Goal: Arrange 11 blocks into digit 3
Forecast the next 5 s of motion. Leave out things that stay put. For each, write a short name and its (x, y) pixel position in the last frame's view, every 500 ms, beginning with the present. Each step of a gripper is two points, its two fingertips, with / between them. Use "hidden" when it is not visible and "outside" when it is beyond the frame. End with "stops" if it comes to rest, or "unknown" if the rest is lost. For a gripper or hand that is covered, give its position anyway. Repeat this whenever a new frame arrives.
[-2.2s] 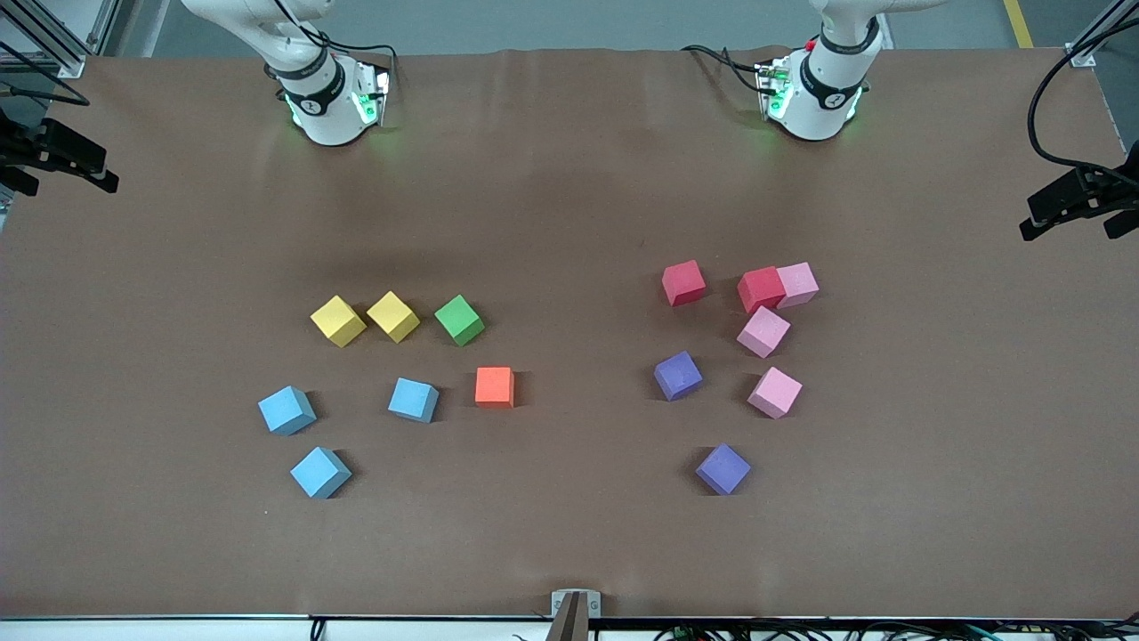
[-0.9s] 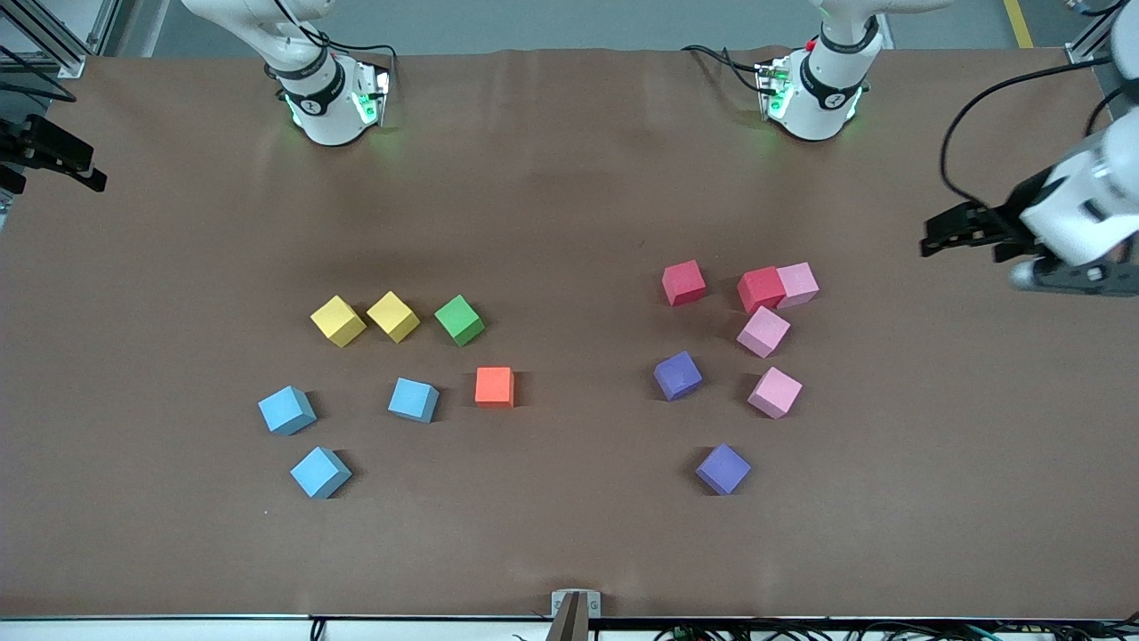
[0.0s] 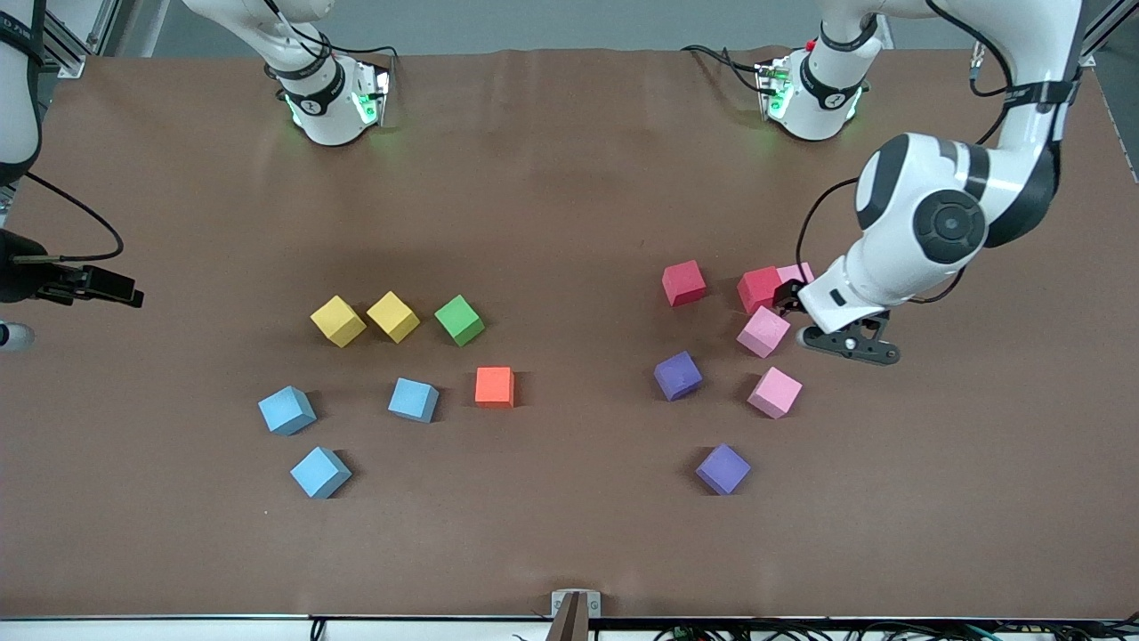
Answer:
pink cube: (763, 331) (763, 331) (763, 331) (763, 331) (763, 332) (754, 333) (699, 304) (620, 252) (587, 237) (568, 235) (568, 235)
robot's left gripper: (787, 311)/(841, 323) (764, 314)/(814, 332) (758, 318)/(801, 342) (748, 317)/(788, 340) (749, 316)/(781, 335) (751, 325)/(776, 338) (693, 296)/(722, 303) (608, 243)/(636, 246) (574, 231)/(600, 232) (557, 229)/(582, 230) (557, 231)/(582, 232)
robot's right gripper: (76, 299)/(139, 301) (88, 310)/(148, 320) (155, 329)/(210, 347) (221, 330)/(272, 354) (231, 334)/(279, 359) (263, 335)/(308, 364) (309, 353)/(353, 379) (336, 366)/(379, 390) (371, 378)/(413, 400) (379, 392)/(422, 414) (380, 398)/(423, 420)

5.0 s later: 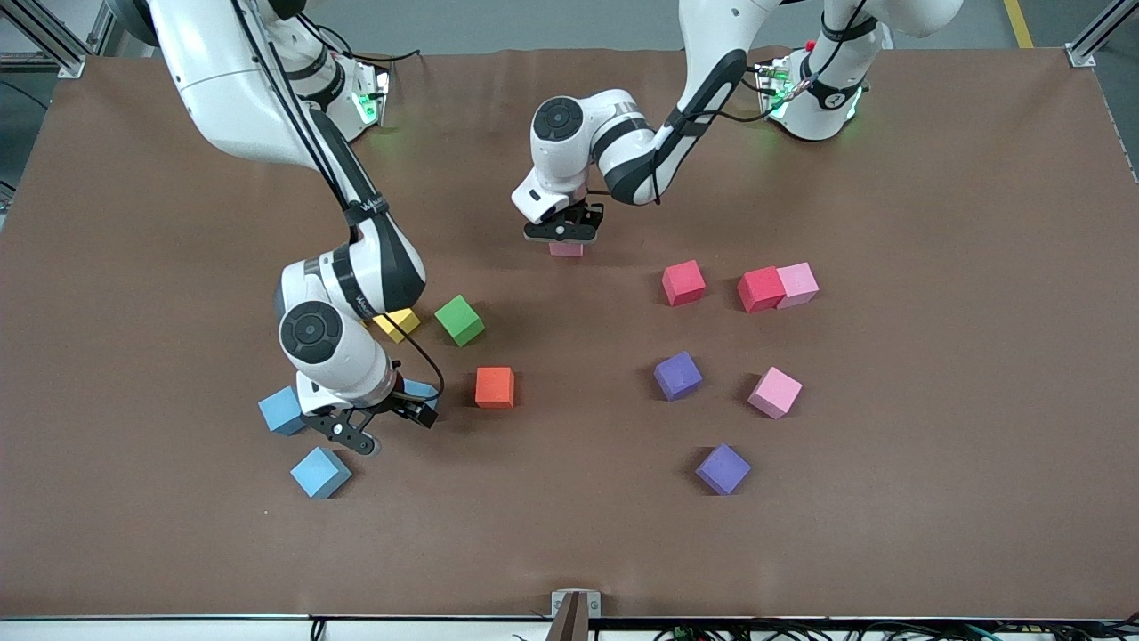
light blue cube: (413, 401) (413, 401) (413, 401) (409, 400) (390, 370) (396, 317) (432, 281) (474, 264) (504, 244) (516, 236) (519, 235)
red cube: (683, 283) (683, 283) (683, 283) (683, 283) (683, 283) (683, 283) (683, 283) (683, 283) (676, 278) (655, 253) (633, 238)
robot's left gripper: (556, 231)/(582, 232) (543, 235)/(587, 236) (592, 269)/(641, 265) (638, 279)/(685, 270) (653, 275)/(699, 266) (662, 279)/(706, 269) (669, 286)/(713, 274) (665, 293)/(706, 279) (669, 289)/(693, 277) (652, 257)/(670, 238) (638, 247)/(646, 223)
robot's right gripper: (381, 399)/(424, 421) (384, 398)/(425, 419) (392, 390)/(432, 409) (400, 391)/(426, 405) (381, 364)/(404, 385) (381, 295)/(394, 323) (434, 265)/(436, 294) (478, 252)/(475, 279) (510, 231)/(508, 256) (519, 222)/(517, 248) (523, 225)/(521, 250)

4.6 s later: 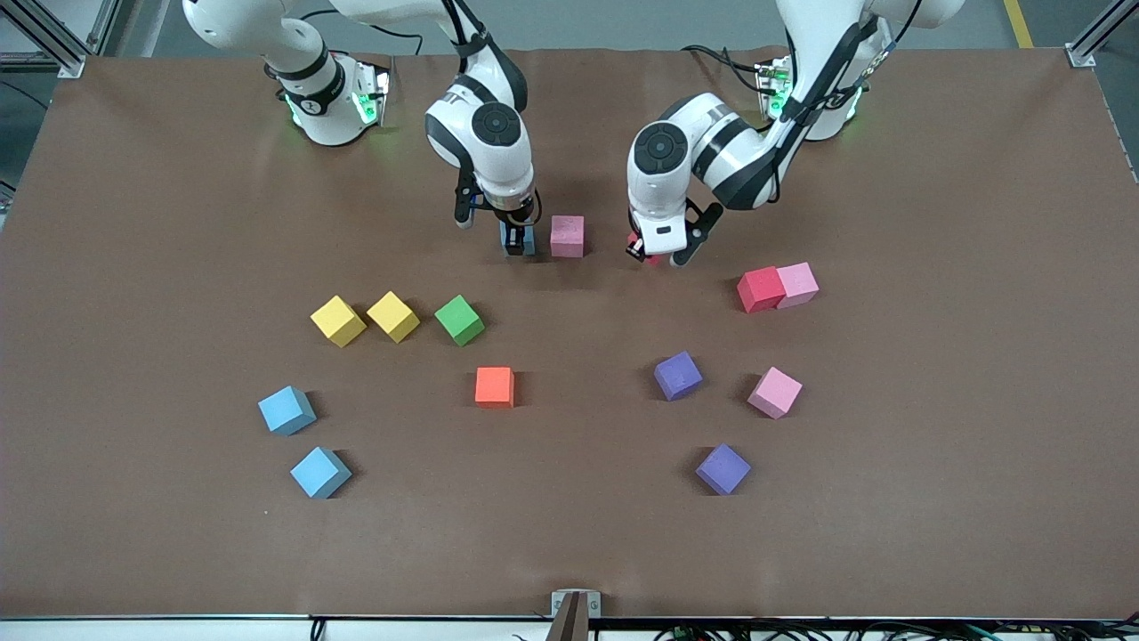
red cube: (648, 244) (630, 238) (618, 244) (610, 244) (606, 239) stops
robot's left gripper: (648, 252)/(663, 231) (633, 249)/(639, 226) (624, 254)/(626, 230) (617, 254)/(616, 231) (613, 248)/(613, 225) (610, 246)/(610, 223) (605, 248)/(605, 225) (604, 250)/(604, 225) (603, 257)/(603, 216) (607, 240)/(614, 199) (645, 280)/(665, 239)

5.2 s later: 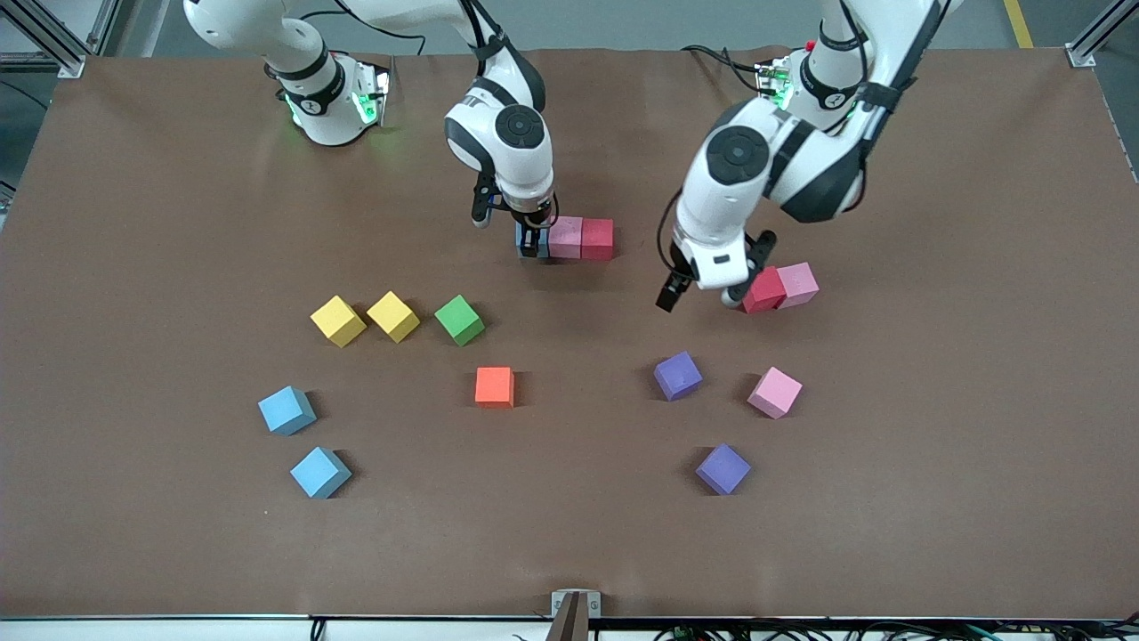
robot's left gripper: (668, 303)/(692, 263) (686, 344)/(723, 313) (678, 371)/(717, 343) (673, 386)/(711, 357) (668, 384)/(706, 356) (665, 381)/(702, 353) (663, 380)/(701, 354) (671, 386)/(710, 360) (663, 391)/(701, 365) (665, 390)/(695, 369) (670, 387)/(692, 372)

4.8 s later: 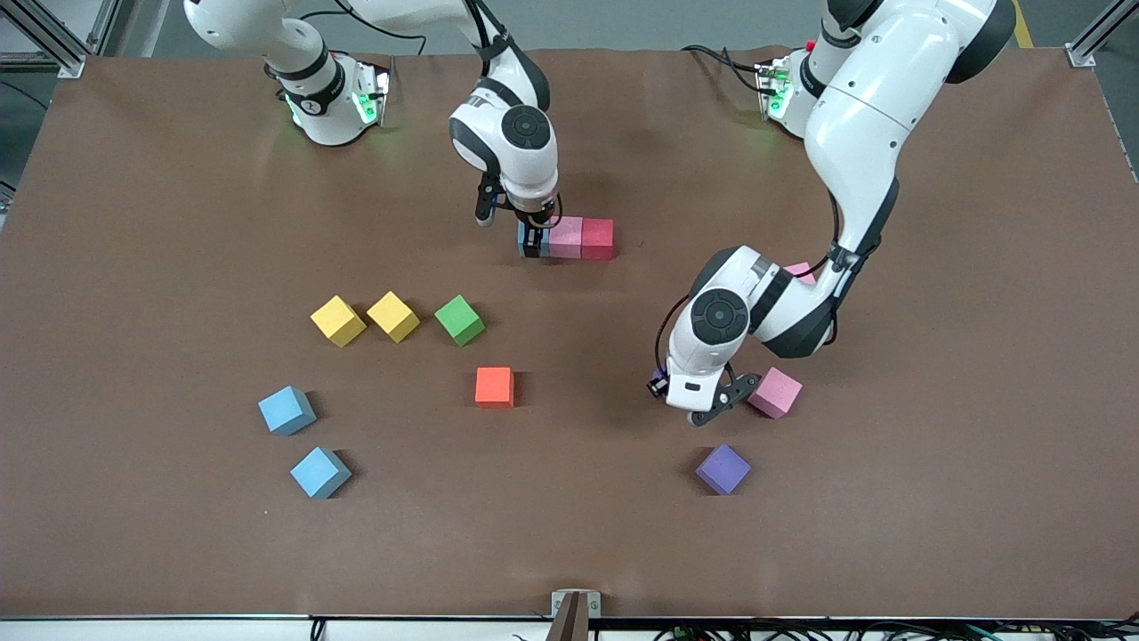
purple cube: (678, 376) (690, 377) (698, 373) (703, 372) (705, 373) stops
robot's left gripper: (667, 387)/(691, 371) (680, 386)/(703, 371) (692, 383)/(715, 366) (696, 381)/(720, 365) stops
robot's right gripper: (539, 221)/(535, 252) (540, 216)/(536, 255) (541, 216)/(536, 255) (538, 207)/(534, 246) (530, 198)/(527, 240) (477, 227)/(478, 273) (392, 286)/(403, 332) (340, 311)/(366, 352) (268, 332)/(307, 362) (250, 329)/(293, 356) (254, 321)/(296, 349)

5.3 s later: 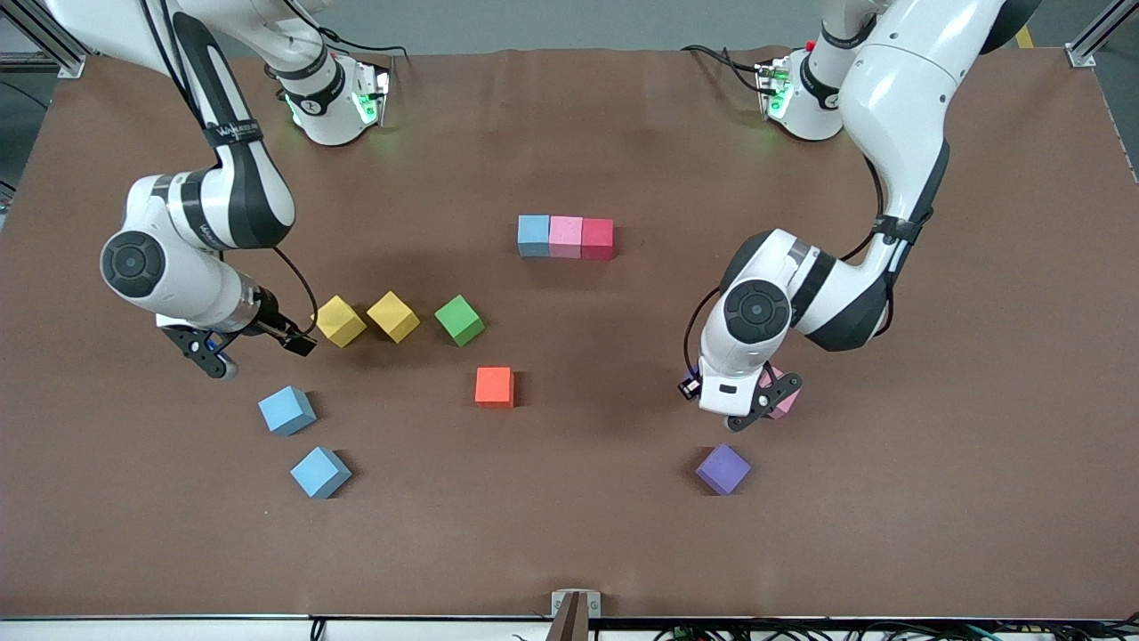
green cube: (459, 320) (459, 320) (459, 320) (459, 320) (459, 320) (459, 320) (463, 319) (471, 314) (490, 299) (521, 276) (530, 269)
robot's right gripper: (275, 311)/(310, 343) (329, 307)/(361, 343) (389, 302)/(422, 335) (428, 305)/(460, 336) (437, 302)/(468, 332) (440, 312)/(464, 337) (444, 317)/(464, 335) (455, 317)/(483, 323) (468, 314)/(497, 312) (504, 287)/(532, 285) (511, 284)/(539, 281)

